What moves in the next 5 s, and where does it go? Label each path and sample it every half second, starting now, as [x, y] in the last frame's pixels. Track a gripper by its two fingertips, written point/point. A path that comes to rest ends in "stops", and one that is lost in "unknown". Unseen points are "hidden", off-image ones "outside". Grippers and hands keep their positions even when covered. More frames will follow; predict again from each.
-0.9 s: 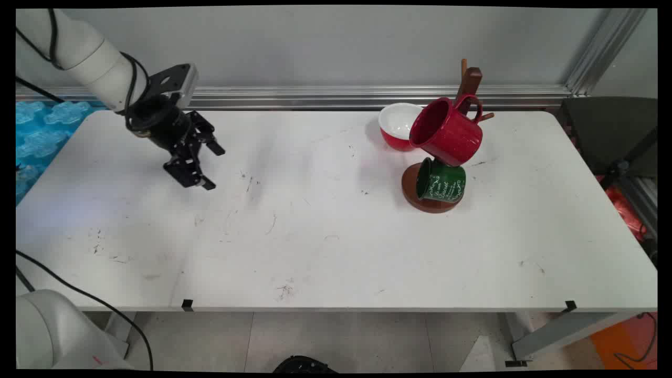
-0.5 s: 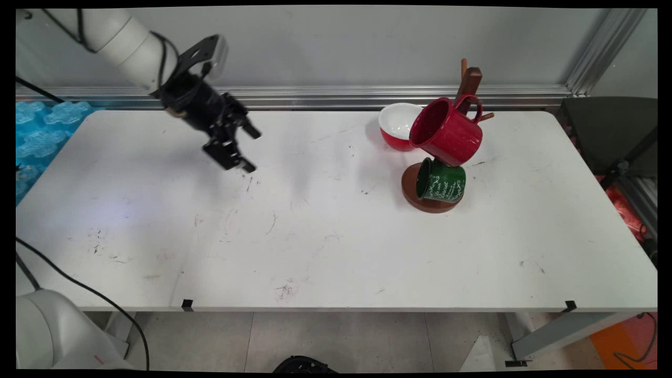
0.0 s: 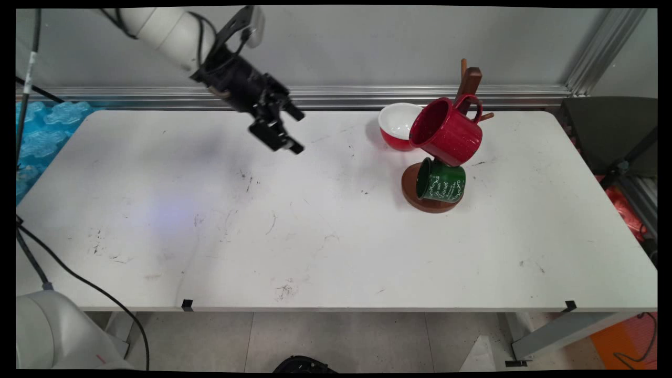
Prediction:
red mug: [447, 130] [447, 130] [447, 130] [447, 130] [447, 130] [448, 130] [450, 127] [452, 124] [459, 118] [465, 116] [458, 116]
black robot gripper: [301, 150]/[302, 117] [347, 136]/[344, 104] [397, 126]/[389, 96] [436, 123]/[427, 97] [449, 134]/[441, 110] [452, 143]/[445, 121] [452, 139]/[447, 125] [452, 135]/[449, 129] [459, 130]/[456, 125] [464, 127]/[461, 122] [455, 127]/[452, 121]

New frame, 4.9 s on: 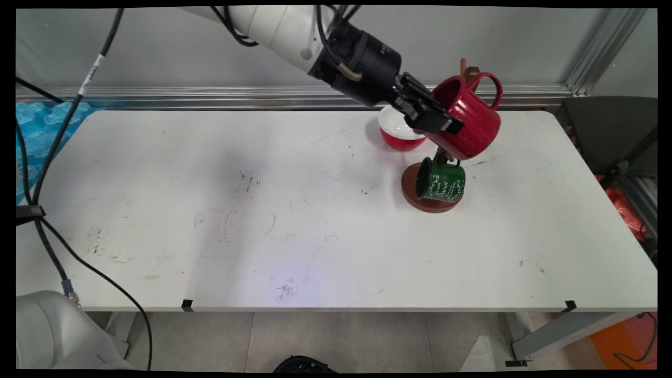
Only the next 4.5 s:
red mug: [464, 116] [417, 120] [370, 124] [328, 132] [306, 141] [287, 149] [285, 156] [283, 163] [283, 170] [285, 173]
black robot gripper: [462, 126]/[459, 121] [412, 131]/[410, 125] [361, 135]/[361, 129] [316, 146]/[318, 139] [293, 155]/[295, 149] [274, 164]/[277, 158] [272, 171]/[275, 164] [271, 177]/[275, 170] [271, 185]/[276, 175] [269, 194]/[279, 174]

